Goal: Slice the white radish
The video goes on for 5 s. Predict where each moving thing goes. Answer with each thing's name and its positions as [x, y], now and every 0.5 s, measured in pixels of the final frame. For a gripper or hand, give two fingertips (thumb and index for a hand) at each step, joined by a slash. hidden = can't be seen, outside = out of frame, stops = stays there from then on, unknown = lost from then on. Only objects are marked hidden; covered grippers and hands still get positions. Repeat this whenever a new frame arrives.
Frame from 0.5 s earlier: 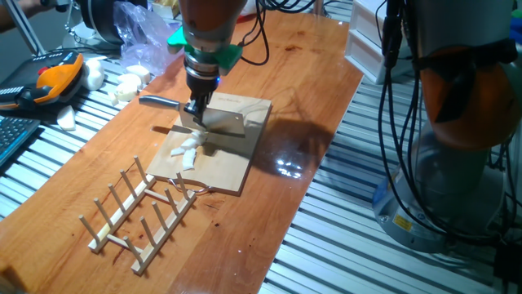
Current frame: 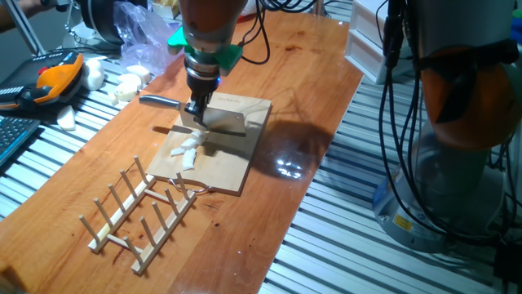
steel cleaver: [201, 116] [202, 118] [203, 119] [202, 118] [199, 115] [197, 113] [198, 117] [196, 113] [191, 110] [178, 116] [163, 125]
human hand: [47, 6]/[52, 2] [47, 6]/[53, 3] [47, 6]/[53, 3] [46, 6]/[52, 3] [45, 4]/[51, 2] [44, 3]/[50, 1] [46, 5]/[52, 2] [44, 3]/[50, 1] [37, 2]/[42, 0] outside outside
gripper: [197, 121]/[197, 121] [197, 122]/[197, 122] [197, 124]/[197, 123] [198, 127]/[198, 126] [193, 119]/[193, 119] [192, 117]/[192, 116] [192, 123]/[193, 123] [191, 117]/[191, 117] [186, 114]/[186, 114] [172, 120]/[172, 120] [157, 126]/[158, 125]

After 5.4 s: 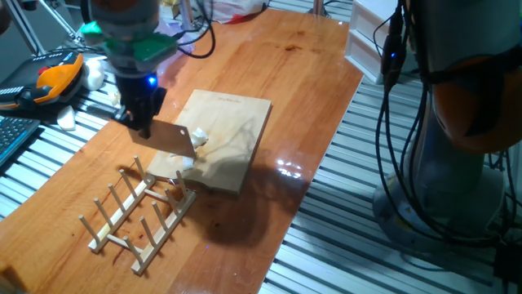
steel cleaver: [151, 132] [153, 145] [150, 148] [150, 156] [152, 169] [154, 177] [155, 181] [156, 185] [158, 188] stops
gripper: [144, 134]/[145, 134] [144, 147]/[145, 146] [140, 147]/[141, 146] [143, 158]/[143, 157] [145, 172]/[146, 171] [147, 180]/[148, 180] [148, 183]/[148, 182] [149, 187]/[150, 187] [144, 192]/[151, 186] [140, 185]/[149, 177] [141, 156]/[151, 148]

